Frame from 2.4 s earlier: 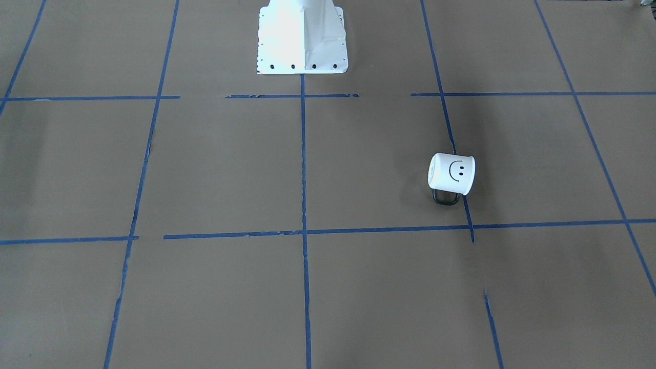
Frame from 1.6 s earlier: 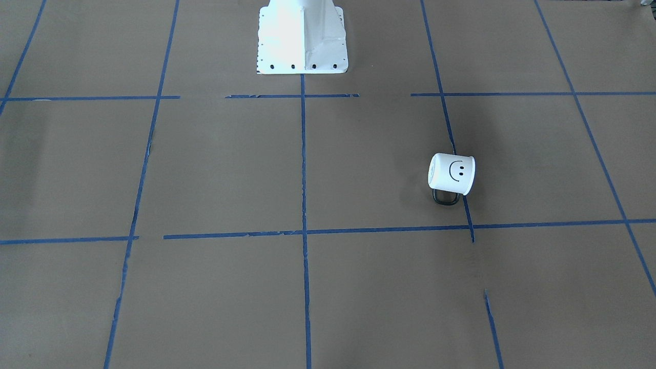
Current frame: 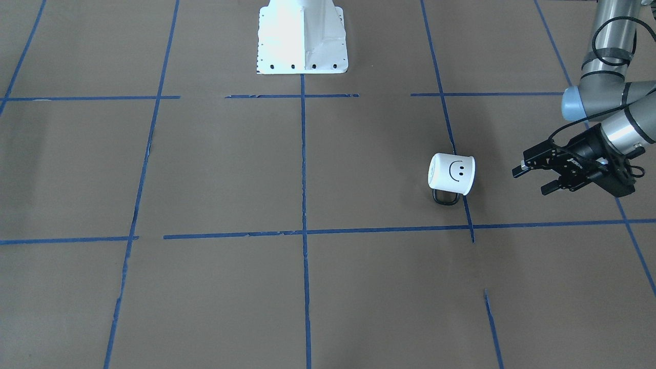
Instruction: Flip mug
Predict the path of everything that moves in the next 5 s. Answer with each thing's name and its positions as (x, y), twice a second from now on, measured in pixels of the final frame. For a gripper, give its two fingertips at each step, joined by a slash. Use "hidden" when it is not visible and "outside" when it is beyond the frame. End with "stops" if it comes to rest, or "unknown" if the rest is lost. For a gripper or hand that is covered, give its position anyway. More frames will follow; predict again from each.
white mug with black handle: (451, 175) (451, 175) (451, 175) (451, 175) (451, 175) (451, 175) (451, 175) (449, 172) (448, 168) (436, 162) (418, 157)
robot's left gripper: (542, 191)/(515, 175) (527, 184)/(504, 171) (513, 177)/(493, 166) (485, 173)/(468, 163) (472, 175)/(456, 165) (465, 175)/(449, 165) (459, 174)/(445, 165) (452, 172)/(445, 167) (443, 164)/(442, 164) (433, 156)/(432, 156) (413, 151)/(411, 151)

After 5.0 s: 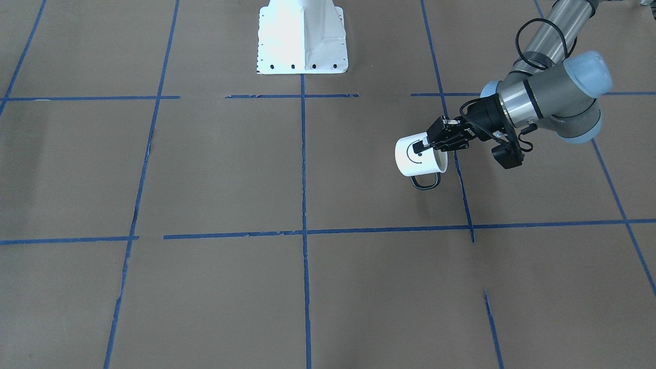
white mug with black handle: (421, 157) (385, 160) (353, 163) (325, 165) (303, 168) stops
robot's left gripper: (415, 151)/(414, 150) (380, 153)/(378, 153) (334, 157)/(332, 156) (306, 157)/(304, 156) (284, 166)/(282, 166) (287, 167)/(285, 167) (290, 164)/(288, 163) (295, 163)/(280, 160) (301, 158)/(265, 150) (332, 164)/(290, 153) (418, 192)/(374, 177)

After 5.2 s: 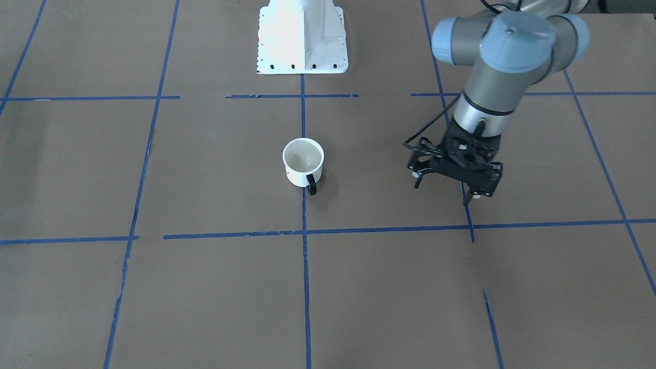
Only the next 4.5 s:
robot's left gripper: (463, 202)/(419, 186) (578, 203)/(534, 188) outside/(655, 175) outside outside stops

